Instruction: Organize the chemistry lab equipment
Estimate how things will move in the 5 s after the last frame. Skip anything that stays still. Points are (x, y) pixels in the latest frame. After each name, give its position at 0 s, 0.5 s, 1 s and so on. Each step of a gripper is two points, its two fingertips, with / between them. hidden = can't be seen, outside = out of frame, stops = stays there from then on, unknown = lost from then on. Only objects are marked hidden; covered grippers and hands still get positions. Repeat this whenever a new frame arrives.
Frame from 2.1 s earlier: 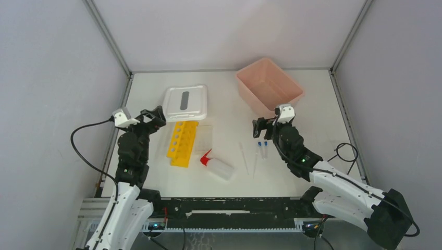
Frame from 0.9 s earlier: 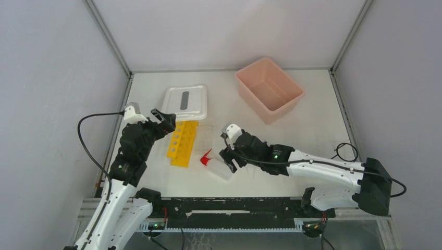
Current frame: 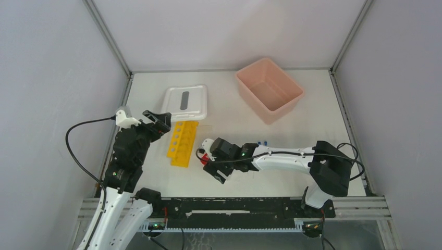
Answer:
wash bottle with red cap: (218, 167) (218, 167) (217, 167) (216, 161) (222, 142) (255, 85) (261, 68) hidden (261, 91) (263, 97) (264, 100)
robot's right gripper: (216, 177)/(224, 162) (214, 178)/(222, 164) (214, 174)/(219, 166) (215, 173)/(219, 166) (217, 156)/(223, 148) (253, 90)/(263, 88) (258, 74)/(267, 73) (261, 86)/(269, 85) (259, 91)/(270, 89) (259, 92)/(271, 90) (262, 90)/(275, 88)

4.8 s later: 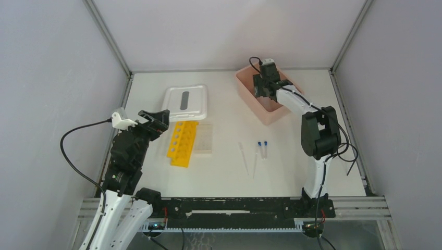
black wire tripod stand: (345, 156) (345, 156) (345, 156) (345, 156) (345, 156) (344, 156) (341, 154) (338, 151) (334, 147) (324, 125) (315, 103)
robot's left gripper: (154, 120)/(167, 110) (158, 118)/(171, 109) (161, 117)/(173, 112) (168, 118)/(180, 113) (170, 116)/(181, 111) stops
robot's right gripper: (259, 92)/(272, 90) (278, 78)/(292, 81) (307, 106)/(320, 114) (331, 135)/(340, 146) (336, 134)/(344, 145) (339, 135)/(346, 146) (337, 137)/(343, 146) (337, 142)/(338, 142) (333, 143)/(333, 143) (329, 133)/(329, 133) (326, 100)/(326, 100)

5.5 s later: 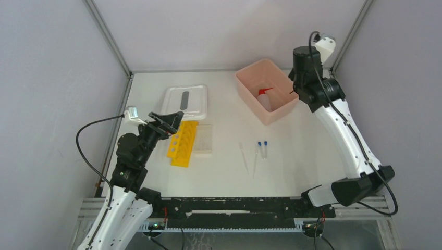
black wire tripod stand: (306, 83) (282, 78) (272, 81) (269, 86) (266, 88) (264, 81) (264, 89) stops
robot's left gripper: (171, 117)/(182, 112) (171, 117)/(182, 111) (171, 117)/(182, 111) (171, 117)/(182, 111) (169, 119)/(180, 112) (169, 120)/(180, 112) (170, 123)/(180, 115) (169, 123)/(180, 116) (169, 123)/(180, 116) (168, 126)/(179, 117) (165, 126)/(178, 116)
robot's right gripper: (301, 69)/(301, 69) (277, 65)/(277, 66) (269, 71)/(270, 71) (267, 81)/(267, 81) (267, 85)/(267, 85) (269, 70)/(269, 70) (268, 85)/(268, 85) (267, 90)/(267, 90) (264, 91)/(267, 90) (262, 84)/(266, 84) (262, 81)/(265, 81)

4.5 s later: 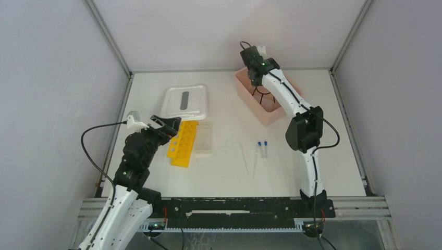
white lid with grey handle: (184, 102) (184, 102) (184, 102) (184, 102) (184, 102) (184, 102) (184, 102) (186, 101) (186, 99) (188, 93) (190, 85)
robot's left gripper: (168, 126)/(179, 118) (165, 126)/(177, 116) (160, 131)/(167, 116) (159, 133)/(163, 116) (164, 132)/(167, 115) (165, 130)/(168, 113) (166, 120)/(168, 103) (171, 113)/(171, 108) (171, 108)/(171, 106) (172, 100)/(172, 98) (171, 93)/(171, 91)
robot's right gripper: (262, 83)/(266, 83) (261, 81)/(265, 80) (246, 87)/(252, 86) (239, 88)/(245, 87) (237, 88)/(243, 87) (236, 89)/(242, 88) (235, 91)/(241, 90) (236, 91)/(242, 90) (237, 94)/(242, 93) (235, 97)/(240, 96) (237, 104)/(243, 104)

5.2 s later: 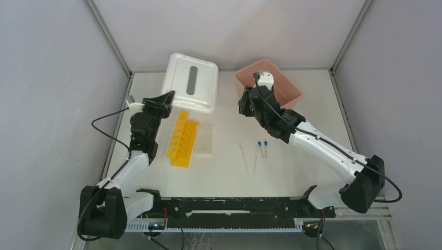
wash bottle with red cap: hidden hidden (262, 101) (262, 101) (259, 103) (254, 107) (251, 110) (247, 114) stops
black wire tripod stand: (262, 92) (262, 92) (262, 92) (262, 92) (258, 94) (252, 99) (248, 104) (244, 109) stops
pink plastic bin: (268, 91) (268, 91) (268, 91) (267, 91) (262, 94) (255, 98) (252, 103) (248, 108) stops
white lid with grey handle: (191, 82) (196, 82) (200, 82) (201, 81) (202, 80) (205, 82) (212, 89) (219, 98) (222, 100) (224, 97) (229, 100)
robot's left gripper: (173, 93)/(173, 91) (176, 93)/(176, 92) (179, 95)/(179, 93) (180, 95)/(180, 93) (181, 94)/(180, 93) (181, 95)/(181, 94) (189, 101)/(189, 100) (194, 104)/(194, 103) (196, 104)/(196, 103) (197, 101)/(196, 99) (200, 98)/(200, 97)
robot's right gripper: (239, 102)/(245, 102) (276, 92)/(280, 94) (284, 101)/(289, 105) (284, 105)/(289, 108) (287, 106)/(287, 106) (287, 105)/(287, 105) (282, 104)/(283, 104) (276, 105)/(277, 105) (273, 105)/(279, 105) (276, 98)/(285, 98) (282, 87)/(291, 88)

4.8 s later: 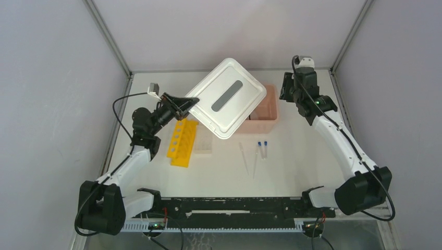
white lid with grey handle: (227, 97) (233, 104) (237, 107) (238, 107) (238, 109) (238, 109) (238, 112) (238, 112) (238, 113) (236, 112) (235, 111)
robot's left gripper: (198, 100)/(198, 98) (204, 100)/(204, 99) stops
robot's right gripper: (282, 91)/(291, 91) (275, 89)/(284, 89) (271, 90)/(281, 90) (269, 91)/(279, 91) (268, 93)/(277, 92) (266, 96)/(273, 95) (266, 100)/(272, 99) (266, 100)/(271, 100) (262, 103)/(266, 102) (262, 102)/(262, 102) (261, 100)/(261, 100)

